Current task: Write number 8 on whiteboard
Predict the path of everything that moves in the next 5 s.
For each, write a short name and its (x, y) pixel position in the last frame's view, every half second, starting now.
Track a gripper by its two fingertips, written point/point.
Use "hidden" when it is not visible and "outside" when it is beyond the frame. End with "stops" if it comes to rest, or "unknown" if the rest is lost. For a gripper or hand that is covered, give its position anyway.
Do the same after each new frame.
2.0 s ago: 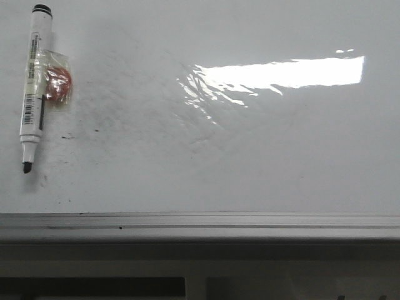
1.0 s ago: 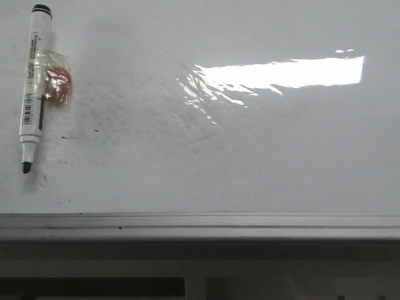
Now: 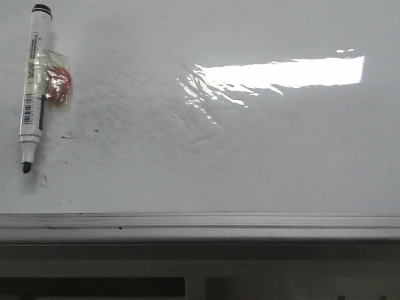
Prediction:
white marker with taped red magnet: (39, 87) (39, 87) (39, 87) (39, 87) (40, 86) (42, 84) (52, 82) (104, 69) (122, 81) (118, 89) (139, 78)
left gripper: outside outside outside outside outside outside (50, 127)/(41, 120) (88, 131)/(74, 109) (101, 149)/(88, 118) (101, 152)/(87, 120) outside
right gripper: outside outside outside outside outside outside outside outside (170, 74)/(199, 70) (141, 51)/(176, 52) outside

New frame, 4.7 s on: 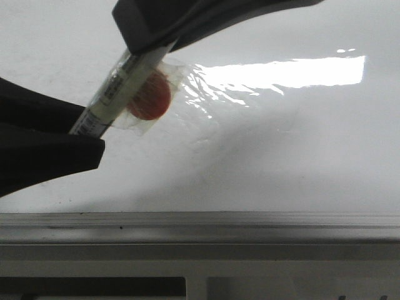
white marker with taped red magnet: (116, 92) (158, 65) (199, 37) (237, 14) (213, 32) (189, 11) (133, 57) (114, 72) (109, 68) (95, 79) (79, 92)
left gripper: (101, 154)/(86, 121) outside outside outside outside outside (65, 117)/(50, 80) (103, 134)/(85, 106) (104, 130)/(86, 105) (91, 117)/(69, 108) (77, 103)/(48, 110)
right gripper: (130, 43)/(166, 45) outside outside outside (229, 0)/(251, 5) outside (123, 10)/(159, 16) (111, 13)/(149, 20) (84, 15)/(155, 24) (95, 15)/(158, 24) (113, 15)/(161, 23)

